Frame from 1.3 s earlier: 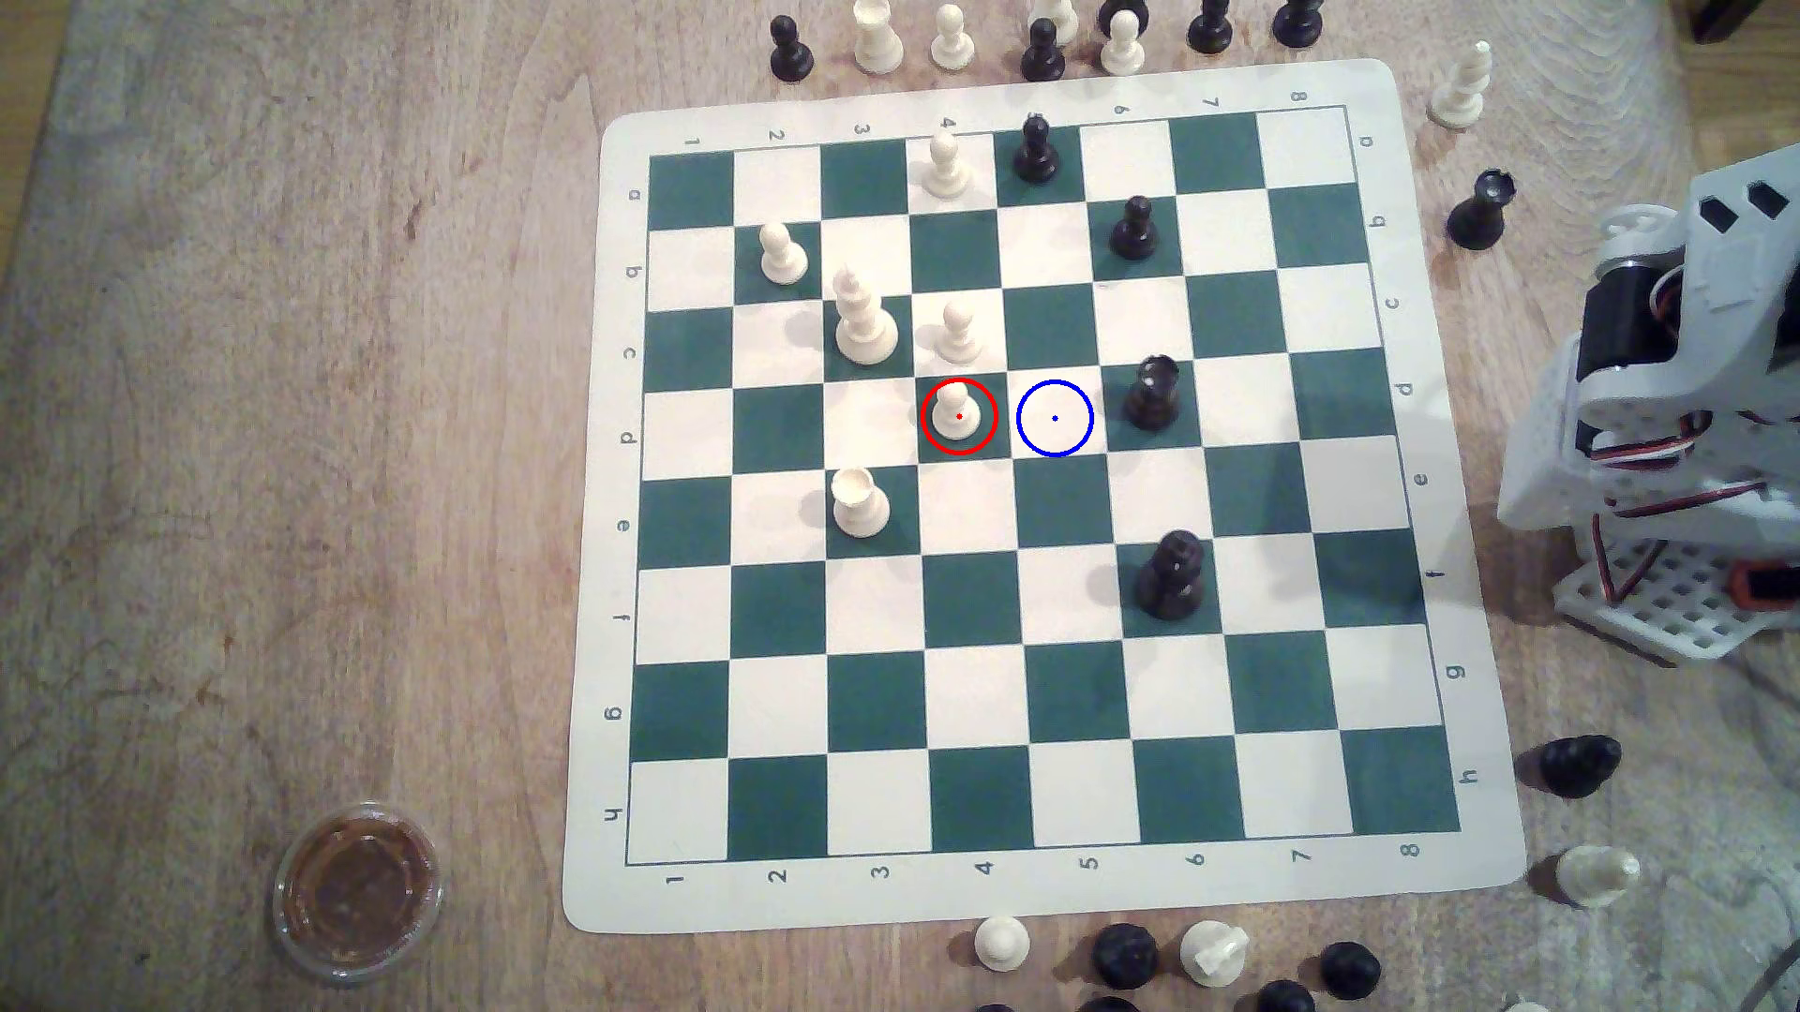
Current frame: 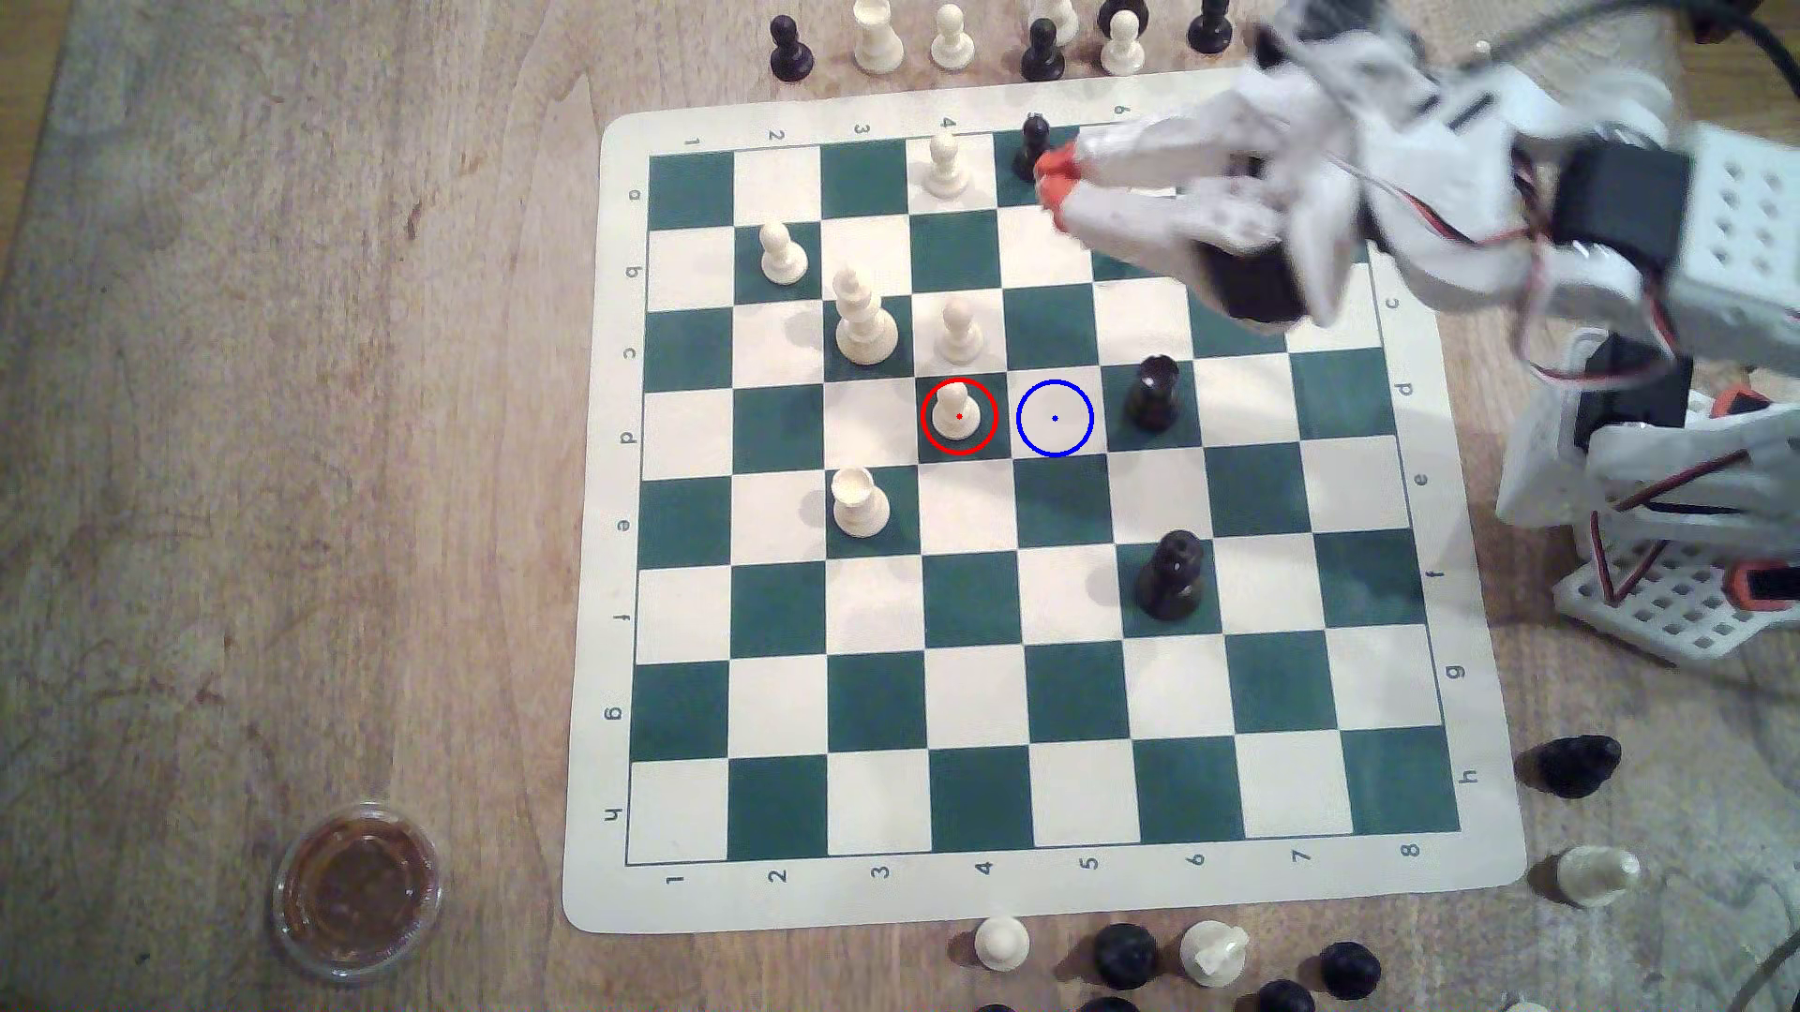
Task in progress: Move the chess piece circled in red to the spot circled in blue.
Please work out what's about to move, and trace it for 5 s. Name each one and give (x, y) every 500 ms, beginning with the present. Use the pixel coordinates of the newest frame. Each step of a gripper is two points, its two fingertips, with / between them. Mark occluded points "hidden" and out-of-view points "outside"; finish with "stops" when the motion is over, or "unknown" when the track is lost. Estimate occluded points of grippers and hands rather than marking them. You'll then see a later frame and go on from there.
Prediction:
white pawn: (956, 410) (956, 410) (956, 410) (956, 410) hidden hidden hidden hidden hidden hidden (1055, 410)
gripper: (1019, 228)/(1019, 228) (1007, 355)/(1010, 349) (963, 398)/(988, 364) (961, 436)/(985, 396) (949, 430)/(975, 388) (935, 449)/(957, 411) (925, 446)/(937, 426) (925, 442)/(932, 429) (1014, 443)/(1020, 428) (1018, 416)/(1024, 403) (1035, 425)/(1042, 411)

